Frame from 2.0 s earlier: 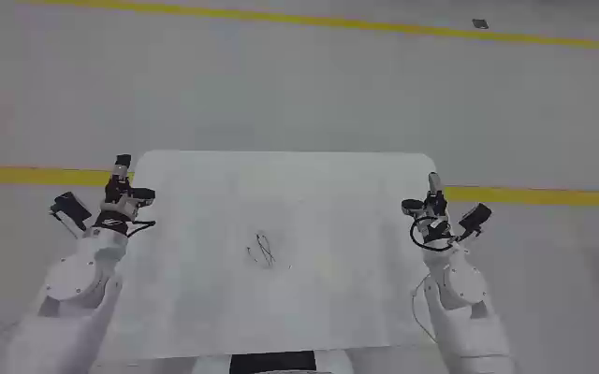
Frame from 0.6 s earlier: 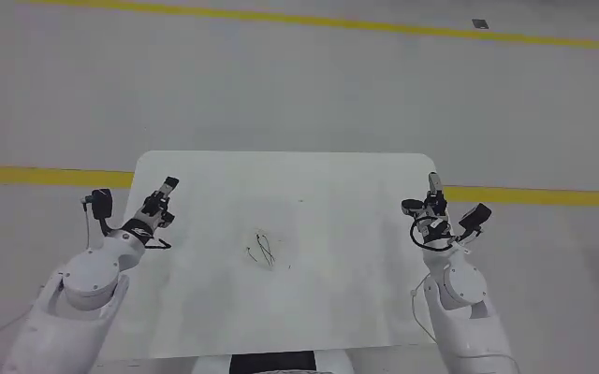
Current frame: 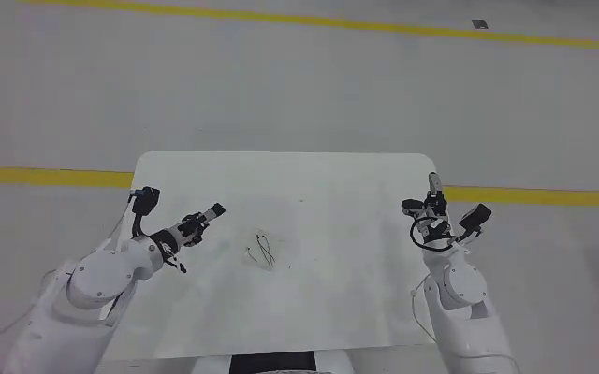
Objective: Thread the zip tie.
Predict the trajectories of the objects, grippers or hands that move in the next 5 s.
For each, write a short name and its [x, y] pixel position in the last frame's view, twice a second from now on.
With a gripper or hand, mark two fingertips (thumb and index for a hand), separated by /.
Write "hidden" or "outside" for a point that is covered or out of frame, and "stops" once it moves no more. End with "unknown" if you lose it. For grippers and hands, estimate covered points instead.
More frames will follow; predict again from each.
robot's left gripper: [193, 231]/[221, 206] [204, 232]/[236, 214] [204, 237]/[245, 227] [214, 238]/[262, 242] [214, 239]/[263, 245] [227, 237]/[276, 247] [228, 243]/[278, 252] [232, 243]/[281, 252] [231, 248]/[283, 255] [231, 249]/[282, 253] [233, 246]/[282, 247]

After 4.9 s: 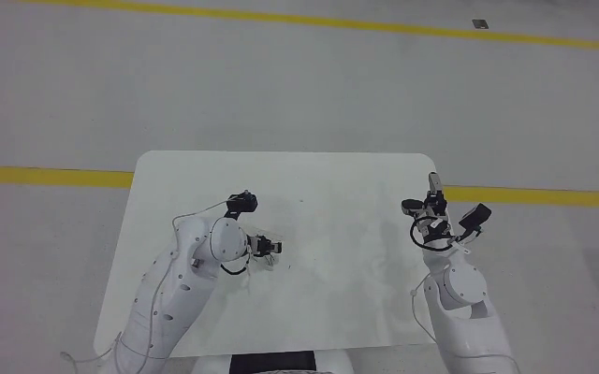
robot's left gripper: [233, 246]/[282, 247] [237, 244]/[287, 249] [238, 244]/[288, 252] [230, 242]/[281, 251] [232, 240]/[283, 249] [236, 243]/[287, 247] [247, 245]/[276, 247] [252, 247]/[268, 248] [254, 246]/[268, 247] [259, 248]/[271, 249] [260, 250]/[272, 251]

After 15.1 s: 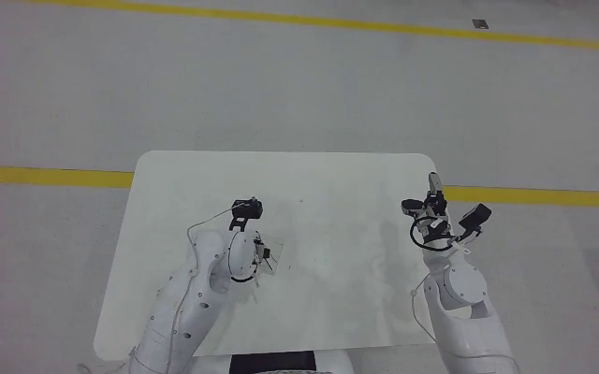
black zip tie: [259, 250] [257, 247] [257, 248] [257, 247] [258, 254] [256, 263] [251, 264] [247, 265] stops
robot's left gripper: [259, 251]/[260, 251] [258, 250]/[258, 250] [258, 251]/[258, 251] [255, 247]/[256, 247] [254, 258]/[255, 258] [254, 266]/[254, 266] [245, 267]/[245, 267] stops
robot's right gripper: [435, 171]/[408, 201] [435, 171]/[408, 201] [435, 171]/[408, 201] [435, 171]/[408, 201] [435, 171]/[408, 201] [435, 171]/[408, 201] [435, 171]/[408, 201] [433, 170]/[407, 200] [354, 180]/[350, 208] [328, 193]/[333, 216] [307, 203]/[317, 223]

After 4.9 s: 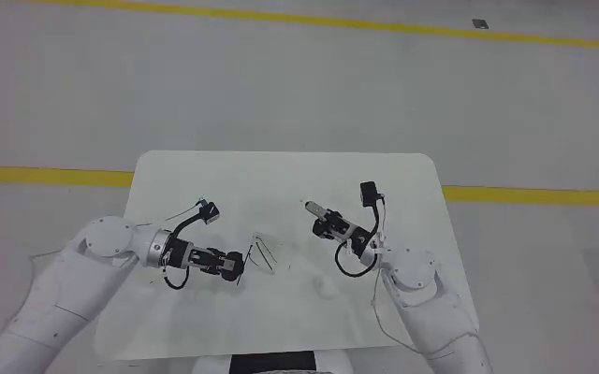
robot's right gripper: [307, 203]/[317, 223] [274, 220]/[288, 241] [265, 224]/[275, 253] [258, 235]/[267, 269] [253, 232]/[260, 266] [253, 227]/[256, 263] [247, 238]/[249, 259] [246, 242]/[248, 257] [247, 245]/[249, 255] stops

